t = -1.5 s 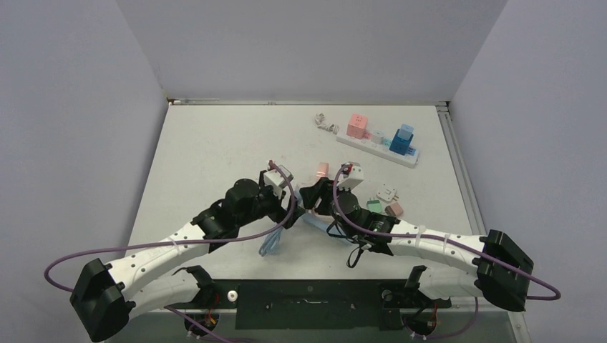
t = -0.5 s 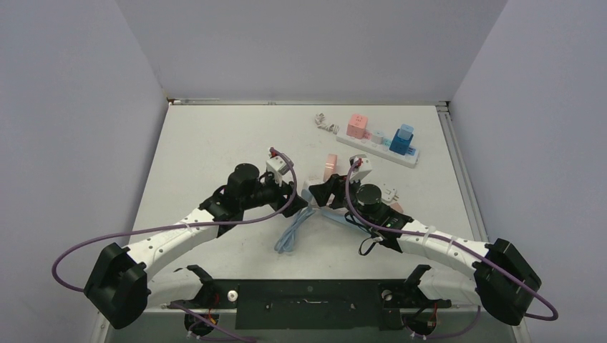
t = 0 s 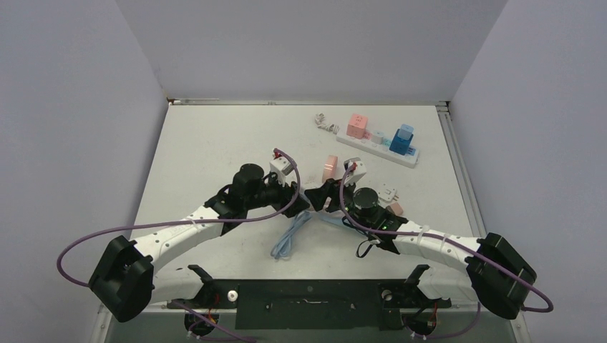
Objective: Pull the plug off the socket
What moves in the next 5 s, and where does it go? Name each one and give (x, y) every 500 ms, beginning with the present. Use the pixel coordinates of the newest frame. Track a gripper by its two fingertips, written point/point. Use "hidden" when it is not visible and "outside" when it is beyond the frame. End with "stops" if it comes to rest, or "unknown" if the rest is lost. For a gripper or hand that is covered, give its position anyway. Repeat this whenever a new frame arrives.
white cube socket: (310, 191) (311, 194) (312, 197) (312, 194) (312, 194) (313, 193) (315, 192) (317, 192) (321, 190) stops
light blue cable with plug: (290, 232) (290, 236) (290, 239) (290, 236) (291, 235) (292, 234) (294, 233) (296, 232) (300, 229) (303, 228) (297, 226)
robot's left gripper: (299, 194)/(309, 204) (301, 197)/(309, 203) (304, 204)/(309, 209) (302, 196)/(307, 200) (302, 195)/(307, 200) (303, 198)/(309, 203) (303, 198)/(308, 203) (304, 198)/(310, 203) (302, 190)/(315, 204) (310, 207)/(313, 212) (310, 209)/(311, 211)
robot's right gripper: (306, 191)/(320, 187) (307, 193)/(321, 189) (307, 199)/(323, 195) (306, 191)/(320, 187) (307, 190)/(321, 186) (308, 192)/(324, 190) (308, 195)/(324, 190) (310, 194)/(325, 190) (315, 190)/(330, 187) (320, 186)/(334, 183) (318, 184)/(333, 181)

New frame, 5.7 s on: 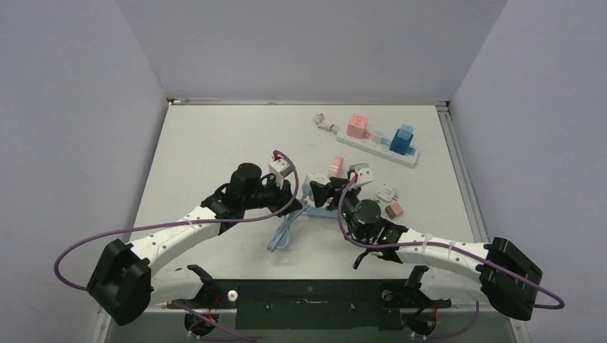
white cube socket: (316, 185) (311, 195) (297, 199) (284, 202) (284, 202) (284, 202) (284, 202) (290, 201) (303, 198) (313, 196) (314, 196)
light blue power strip: (332, 213) (326, 221) (320, 230) (315, 238) (316, 239) (316, 240) (316, 240) (320, 241) (330, 244) (338, 245) (340, 245)
light blue cable with plug: (286, 225) (285, 228) (279, 234) (274, 239) (274, 239) (274, 239) (274, 239) (278, 238) (285, 236) (290, 235) (291, 236)
robot's left gripper: (300, 203)/(302, 205) (297, 208)/(298, 210) (286, 211)/(288, 211) (282, 218)/(284, 219) (283, 218)/(284, 219) (283, 218)/(284, 219) (283, 218)/(284, 219) (282, 218)/(284, 219) (275, 198)/(294, 208) (287, 186)/(302, 195) (298, 195)/(309, 202)
robot's right gripper: (314, 181)/(331, 177) (341, 172)/(344, 172) (327, 178)/(346, 176) (305, 187)/(324, 184) (284, 204)/(305, 197) (284, 207)/(304, 198) (288, 210)/(305, 200) (287, 207)/(299, 200) (297, 209)/(310, 201) (308, 209)/(322, 200) (305, 211)/(320, 200)

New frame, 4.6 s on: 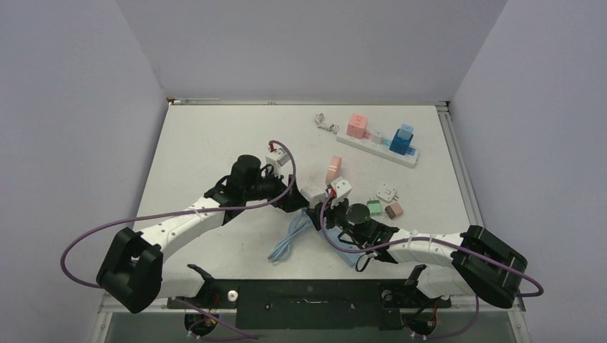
robot's left gripper: (293, 193)/(308, 202) (300, 196)/(310, 203) (305, 201)/(309, 204) (307, 198)/(312, 202) (306, 200)/(311, 204) (305, 199)/(310, 203) (306, 201)/(312, 204) (306, 198)/(311, 202) (306, 199)/(311, 202) (305, 197)/(310, 201) (302, 196)/(307, 199)

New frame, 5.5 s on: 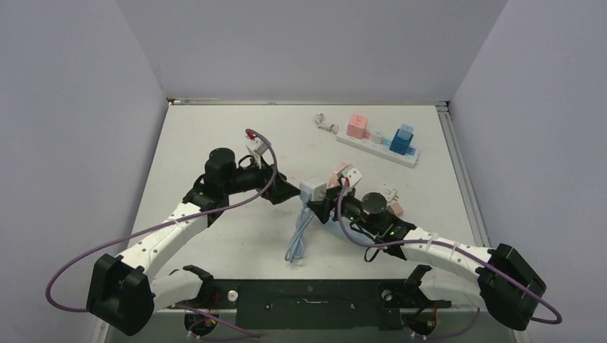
white cube socket: (314, 190) (309, 194) (304, 198) (303, 197) (303, 196) (300, 192) (295, 189) (292, 187) stops
light blue power strip: (347, 234) (338, 236) (329, 238) (327, 238) (324, 238) (327, 236) (332, 235) stops
light blue cable with plug: (300, 230) (307, 240) (314, 249) (313, 247) (312, 245) (310, 237) (311, 225) (310, 221) (310, 219) stops
pink round socket: (338, 175) (318, 202) (300, 226) (299, 225) (299, 224) (297, 225) (295, 229) stops
robot's left gripper: (287, 177)/(300, 190) (294, 182)/(298, 199) (297, 189)/(297, 208) (308, 206)/(306, 220) (308, 207)/(306, 216) (299, 195)/(303, 202) (287, 193)/(296, 197) (285, 196)/(295, 199) (277, 193)/(289, 197) stops
robot's right gripper: (309, 201)/(322, 191) (309, 206)/(313, 193) (312, 213)/(310, 198) (311, 212)/(310, 197) (310, 211)/(309, 196) (312, 196)/(323, 175) (301, 203)/(319, 186) (296, 217)/(307, 207) (302, 209)/(307, 205) (305, 209)/(310, 205) (305, 210)/(312, 205)

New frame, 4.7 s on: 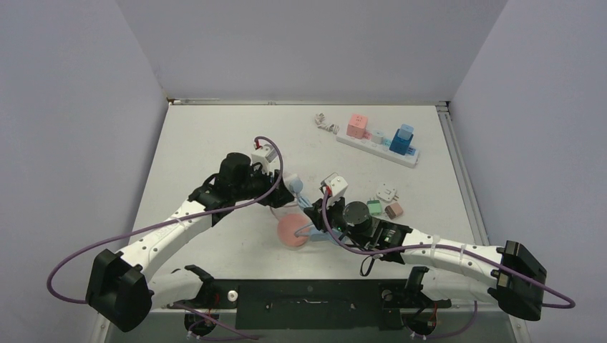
robot's right gripper: (306, 209)/(311, 205) (306, 203)/(327, 191) (291, 193)/(310, 184) (286, 196)/(300, 188) (287, 193)/(297, 188) (292, 191)/(299, 187) (288, 197)/(298, 191) (294, 192)/(302, 187) (289, 197)/(298, 192) (294, 189)/(302, 185) (290, 196)/(299, 191)

